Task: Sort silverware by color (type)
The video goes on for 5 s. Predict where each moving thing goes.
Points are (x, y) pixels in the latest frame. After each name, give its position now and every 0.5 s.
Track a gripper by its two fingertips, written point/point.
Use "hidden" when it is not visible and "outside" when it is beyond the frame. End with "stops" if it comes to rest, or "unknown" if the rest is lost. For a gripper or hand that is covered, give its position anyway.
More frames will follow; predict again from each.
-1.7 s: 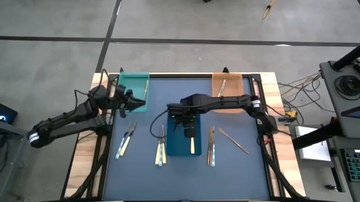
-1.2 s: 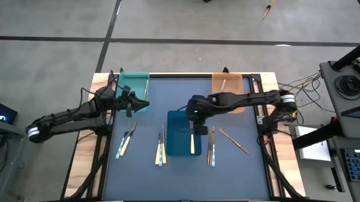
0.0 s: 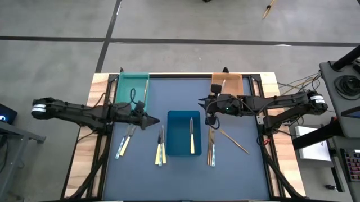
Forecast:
cream-handled knife: (128, 139) (128, 139) (128, 139) (128, 139) (128, 139) (128, 139) (128, 139) (129, 139) (129, 140) (129, 138) (136, 128)
robot's left gripper: (160, 121)/(160, 121) (140, 129)/(141, 130) (128, 139)/(129, 139) (127, 139)/(129, 140) (127, 137)/(131, 140) (128, 136)/(133, 139) (128, 136)/(132, 140) (129, 137)/(132, 140) (130, 138)/(132, 139) (131, 138)/(131, 138) (140, 126)/(140, 126)

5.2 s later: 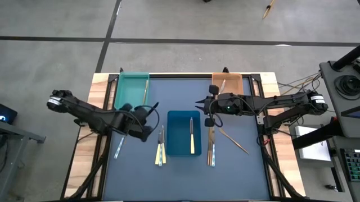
cream-handled knife: (143, 120) (157, 106) (161, 100) (162, 99) (165, 98) (167, 99) (169, 102) (171, 104) (172, 113) (174, 121) (175, 129)
robot's left gripper: (146, 115)/(146, 115) (160, 101)/(160, 102) (161, 95)/(162, 95) (163, 96)/(163, 96) (165, 97)/(165, 97) (165, 97)/(166, 98) (163, 96)/(167, 100) (157, 94)/(160, 100) (155, 106)/(156, 111) (145, 102)/(146, 107) (142, 100)/(143, 106)
robot's right gripper: (195, 106)/(195, 103) (191, 105)/(192, 102) (176, 101)/(177, 98) (169, 98)/(172, 94) (167, 96)/(171, 90) (169, 92)/(169, 92) (170, 94)/(170, 94) (171, 95)/(171, 95) (169, 103)/(169, 103) (172, 109)/(172, 109) (172, 117)/(172, 117)

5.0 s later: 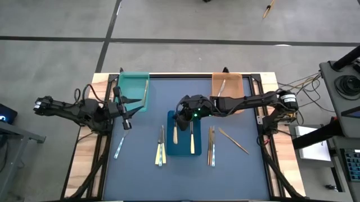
cream-handled knife: (175, 129) (175, 131) (175, 132) (175, 133) (174, 133) (174, 133) (173, 136) (172, 140) stops

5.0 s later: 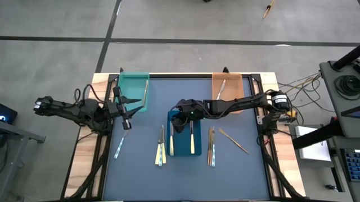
robot's left gripper: (141, 100)/(143, 106) (141, 100)/(143, 106) (142, 102)/(144, 107) (147, 110)/(148, 114) (146, 115)/(147, 118) (136, 123)/(138, 125) (126, 132)/(129, 134) (124, 133)/(127, 137) (123, 133)/(126, 136) (125, 134)/(127, 136) (128, 135)/(128, 135)
robot's right gripper: (171, 119)/(172, 117) (171, 119)/(172, 117) (174, 119)/(175, 118) (182, 116)/(182, 114) (188, 115)/(189, 113) (195, 117)/(196, 115) stops

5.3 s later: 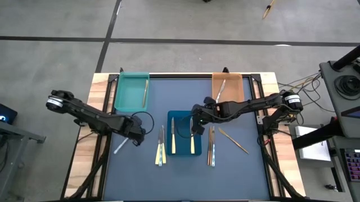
knife with blue patterned handle: (127, 139) (129, 141) (129, 141) (129, 141) (130, 141) (131, 139) (136, 130) (149, 113) (155, 109) (158, 113) (158, 114)
robot's left gripper: (134, 132)/(134, 132) (136, 134)/(136, 134) (128, 140)/(129, 142) (128, 138)/(131, 142) (130, 138)/(132, 140) (131, 139)/(131, 139) (136, 128)/(136, 129) (150, 108)/(150, 108) (157, 107)/(157, 107) (166, 110)/(166, 110) (166, 109)/(166, 109)
robot's right gripper: (195, 116)/(196, 114) (192, 117)/(193, 115) (190, 117)/(191, 115) (190, 116)/(190, 114) (189, 116)/(190, 114) (189, 116)/(190, 114) (183, 116)/(183, 114) (174, 112)/(175, 110) (171, 107)/(174, 102) (169, 106)/(172, 101) (170, 104)/(170, 104)

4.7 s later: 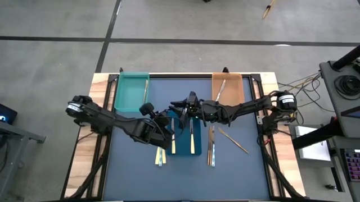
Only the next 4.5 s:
knife with blue patterned handle: (160, 115) (157, 114) (155, 114) (155, 129) (142, 131) (145, 130) (149, 130) (149, 128) (145, 127) (140, 131)
robot's left gripper: (166, 110)/(166, 110) (165, 107)/(166, 109) (162, 108)/(163, 110) (159, 125)/(158, 128) (150, 127)/(149, 132) (142, 129)/(143, 133) (143, 130)/(143, 135) (144, 125)/(144, 129) (139, 124)/(139, 125) (139, 131)/(139, 131)
robot's right gripper: (169, 105)/(171, 103) (170, 105)/(170, 105) (172, 106)/(172, 106) (179, 110)/(179, 110) stops

